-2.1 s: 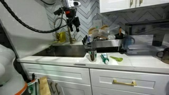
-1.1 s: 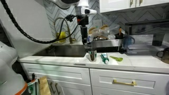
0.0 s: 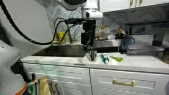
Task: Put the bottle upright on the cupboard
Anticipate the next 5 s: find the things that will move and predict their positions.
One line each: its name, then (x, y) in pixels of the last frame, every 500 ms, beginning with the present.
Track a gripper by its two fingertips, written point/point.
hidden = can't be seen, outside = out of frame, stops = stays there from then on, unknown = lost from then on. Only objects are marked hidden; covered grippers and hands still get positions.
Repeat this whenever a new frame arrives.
green soap bottle with white cap: (105, 58) (105, 58) (105, 58) (105, 58) (105, 58) (105, 58) (106, 58) (106, 58) (108, 57) (109, 55) (110, 52)
gripper: (86, 50)/(91, 46) (91, 59)/(100, 53) (97, 63)/(107, 58) (100, 63)/(110, 58) (100, 61)/(110, 56) (101, 62)/(109, 58) (103, 62)/(110, 59) (105, 62)/(109, 60) (107, 62)/(111, 60) (111, 60)/(115, 57) (113, 53)/(116, 51)

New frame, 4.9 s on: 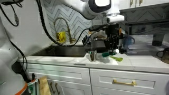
green soap bottle with white cap: (110, 54) (110, 48) (106, 49) (106, 49) (105, 51) (106, 53) (105, 53) (105, 53) (104, 54) stops
gripper: (112, 55)/(115, 53) (113, 47)/(115, 46) (108, 48)/(110, 47) (108, 47)/(110, 46) (108, 48)/(109, 48) (109, 49)/(110, 49) (108, 49)/(109, 48) (107, 49)/(108, 49) (105, 51)/(107, 50) (104, 48)/(107, 46) (109, 37)/(109, 34)

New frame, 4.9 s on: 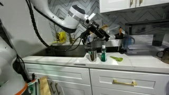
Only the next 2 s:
gripper: (108, 40)/(109, 37) (108, 37)/(107, 33) (101, 36)/(98, 33) (98, 34)/(91, 33) (97, 35)/(89, 34)

